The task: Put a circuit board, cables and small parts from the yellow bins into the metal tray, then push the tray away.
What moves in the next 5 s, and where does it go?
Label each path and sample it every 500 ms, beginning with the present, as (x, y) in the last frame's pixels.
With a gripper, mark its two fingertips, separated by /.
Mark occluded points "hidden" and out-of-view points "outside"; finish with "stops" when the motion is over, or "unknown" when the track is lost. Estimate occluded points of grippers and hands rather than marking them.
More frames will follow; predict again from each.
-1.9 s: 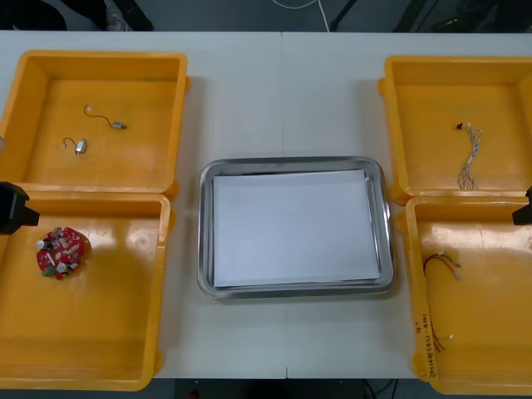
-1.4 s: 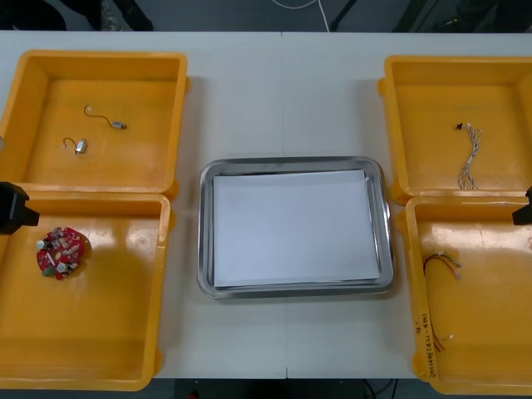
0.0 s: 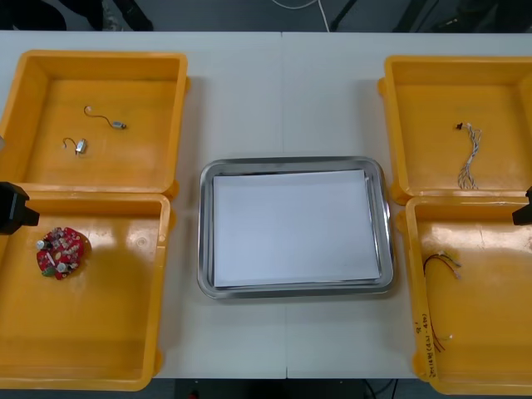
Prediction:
robot's left gripper: (37, 221)/(5, 221) (37, 221)/(5, 221) (37, 221)/(5, 221) (37, 221)/(5, 221) (36, 223)/(5, 223) (38, 225)/(6, 226) (43, 227)/(13, 226) (27, 243)/outside (27, 251)/(5, 236) (27, 255)/(9, 234) (32, 259)/(15, 237)
robot's right gripper: (515, 221)/outside (515, 221)/outside (515, 221)/outside (515, 221)/outside (515, 217)/outside (511, 213)/outside (488, 239)/(517, 240) (469, 247)/(496, 247) (456, 257)/(483, 257) (445, 268)/(471, 267) (444, 271)/(470, 270)

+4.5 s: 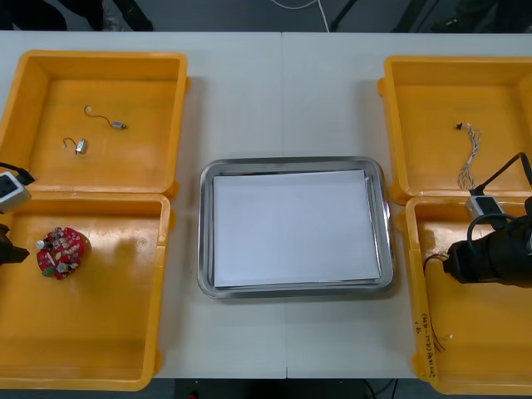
red, black and yellow cable: (437, 298) (437, 298) (437, 298) (437, 298) (437, 293) (442, 287) (450, 280) (459, 273) (473, 275) (482, 282) (485, 287)
robot's left gripper: (27, 255)/(9, 234) (32, 259)/(15, 237) (42, 266)/(26, 244) (46, 275)/(30, 254) (56, 284)/(41, 263) (60, 293)/(45, 273) (62, 291)/(47, 271) (63, 287)/(49, 267) (58, 279)/(57, 278) (58, 277)/(57, 276) (44, 273)/(43, 272)
robot's right gripper: (445, 268)/(471, 267) (444, 271)/(470, 270) (445, 269)/(471, 267) (445, 269)/(462, 267) (447, 269)/(449, 269) (455, 269)/(457, 269) (474, 261)/(476, 261) (490, 257)/(492, 257) (518, 277)/(521, 278) outside outside

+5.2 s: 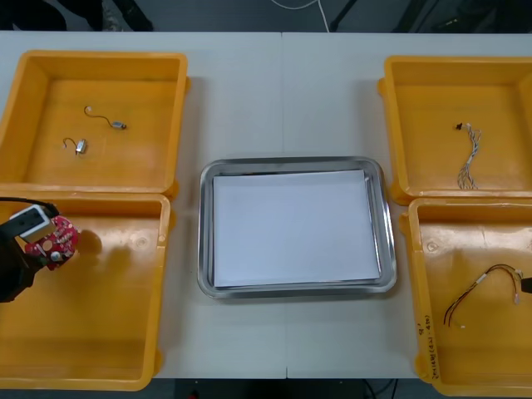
round red circuit board: (52, 242) (45, 227) (63, 218) (97, 199) (150, 201) (200, 211) (237, 226) (249, 239) (252, 247) (253, 251) (252, 252)
red, black and yellow cable: (485, 288) (485, 288) (485, 288) (485, 288) (485, 288) (485, 288) (485, 288) (483, 288) (496, 285) (514, 279) (514, 265)
robot's left gripper: (39, 266)/(38, 265) (26, 250)/(25, 248) (35, 244)/(35, 242) (83, 225)/(82, 223) (141, 226)/(139, 225) (192, 233)/(190, 231) (223, 246)/(221, 244) (237, 255)/(236, 254) (241, 264)/(240, 262) (244, 267)/(243, 266) (243, 268)/(242, 267)
robot's right gripper: (523, 286)/outside (522, 286)/outside (521, 261)/outside (513, 244)/outside (496, 253)/(520, 274) (478, 261)/(500, 281) (467, 269)/(489, 288) (477, 279)/(479, 280) (488, 277)/(489, 279) (526, 271)/(528, 273) (509, 245)/(511, 246)

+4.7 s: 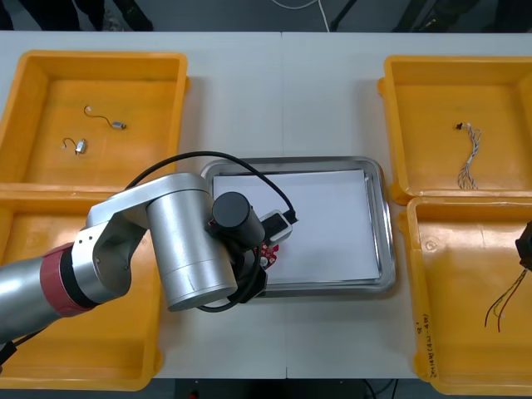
red, black and yellow cable: (522, 277) (508, 257) (495, 237) (479, 225) (462, 226) (429, 230) (388, 227) (360, 231) (342, 240) (337, 247) (335, 252)
robot's left gripper: (244, 267)/(243, 265) (241, 268)/(240, 267) (249, 277)/(235, 257) (251, 278)/(235, 255) (247, 259)/(229, 238) (214, 223)/(192, 205) (162, 175)/(135, 164) (116, 160)/(88, 156) (98, 150)/(71, 145) (86, 141)/(60, 135) (80, 141)/(57, 131)
robot's right gripper: (524, 263)/(526, 264) (507, 235)/(508, 236) (501, 215)/(503, 215) (459, 203)/(460, 203) (447, 209)/(449, 209) (421, 218)/(422, 217) (369, 217)/(370, 216) (354, 225)/(355, 224) (330, 237)/(330, 235) (328, 247)/(328, 245) (321, 251)/(321, 250)

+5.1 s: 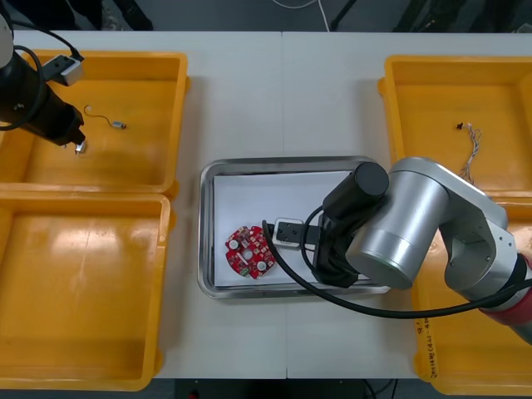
robot's left gripper: (80, 141)/(57, 131) (77, 142)/(54, 134) (81, 146)/(58, 138) (92, 150)/(70, 143) (97, 155)/(76, 147) (97, 157)/(76, 150) (90, 155)/(86, 154) (84, 152)/(79, 151) (76, 139)/(71, 137) (124, 122)/(119, 120) (192, 154)/(187, 152)
robot's right gripper: (321, 254)/(321, 252) (320, 268)/(322, 251) (318, 272)/(322, 245) (328, 258)/(334, 231) (363, 213)/(372, 188) (390, 175)/(411, 158) (439, 144)/(466, 136) (474, 136)/(504, 132) (488, 140)/(518, 141) (489, 127)/(519, 132) (488, 134)/(515, 141)

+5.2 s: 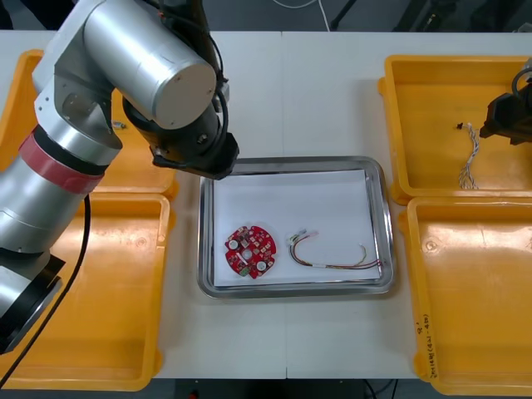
white twisted cable: (470, 156) (470, 156) (470, 156) (469, 156) (467, 156) (470, 154) (480, 141) (455, 112) (396, 131) (358, 164) (327, 188)
robot's left gripper: (209, 169)/(204, 167) (239, 185)/(234, 184) (243, 203)/(238, 201) (247, 208)/(237, 205) (254, 211)/(230, 203) (243, 186)/(217, 180) (210, 146)/(182, 144) (161, 133)/(133, 131) (139, 123)/(113, 123) (136, 123)/(111, 125) (134, 124)/(110, 125)
robot's right gripper: (483, 135)/(509, 142) (462, 150)/(486, 156) (456, 161)/(480, 167) (457, 160)/(474, 165) (465, 162)/(465, 162) (469, 155)/(470, 155) (483, 138)/(484, 138) (456, 109)/(457, 109) (394, 131)/(395, 131) (359, 166)/(359, 165) (325, 186)/(326, 186)

